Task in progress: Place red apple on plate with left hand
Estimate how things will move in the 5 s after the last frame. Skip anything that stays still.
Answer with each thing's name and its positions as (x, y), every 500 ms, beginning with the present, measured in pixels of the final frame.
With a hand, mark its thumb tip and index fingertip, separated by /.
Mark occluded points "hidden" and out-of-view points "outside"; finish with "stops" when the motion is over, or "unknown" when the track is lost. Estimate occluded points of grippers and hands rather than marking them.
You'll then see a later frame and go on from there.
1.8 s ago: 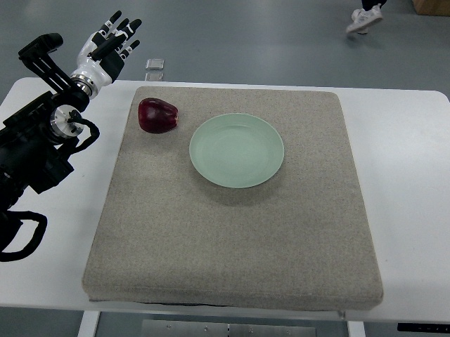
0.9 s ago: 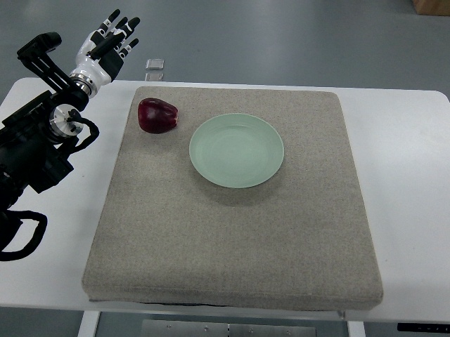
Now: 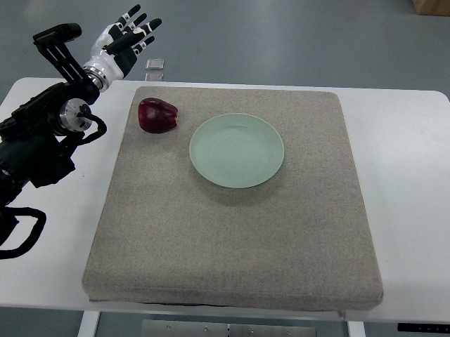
dark red apple: (157, 115) (157, 115) (157, 115) (157, 115) (157, 115) (157, 115) (157, 115) (157, 115) (155, 115) (161, 115) (192, 113)
black and white robot hand: (160, 21)/(139, 6) (194, 61)/(182, 20) (193, 97)/(197, 47) (178, 119)/(196, 72) (169, 126)/(191, 83) (160, 134)/(186, 93) (158, 138)/(184, 102) (159, 134)/(179, 109) (161, 131)/(176, 112) (168, 131)/(182, 113) (197, 131)/(213, 111)

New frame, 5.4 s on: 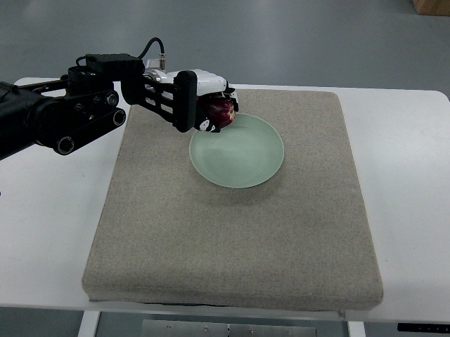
dark red apple: (215, 111) (228, 125) (240, 140) (245, 145) (248, 148) stops
black and white robot hand: (219, 131)/(237, 110) (230, 145)/(249, 125) (242, 160)/(261, 140) (242, 164)/(268, 140) (239, 167)/(272, 136) (219, 149)/(248, 115) (197, 123)/(218, 75) (185, 83)/(180, 32) (177, 60)/(160, 23) (171, 46)/(152, 20) (170, 42)/(151, 22)

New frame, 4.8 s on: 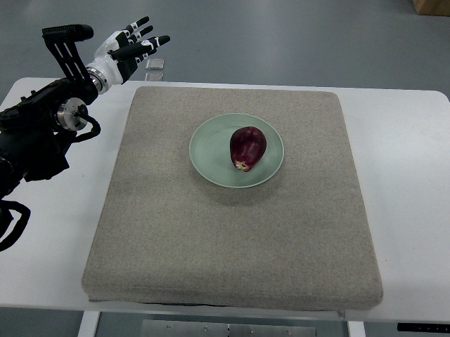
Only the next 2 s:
black and white robot hand: (168, 39)/(148, 19) (172, 46)/(155, 26) (165, 40)/(147, 20) (165, 41)/(148, 20) (159, 42)/(143, 22)

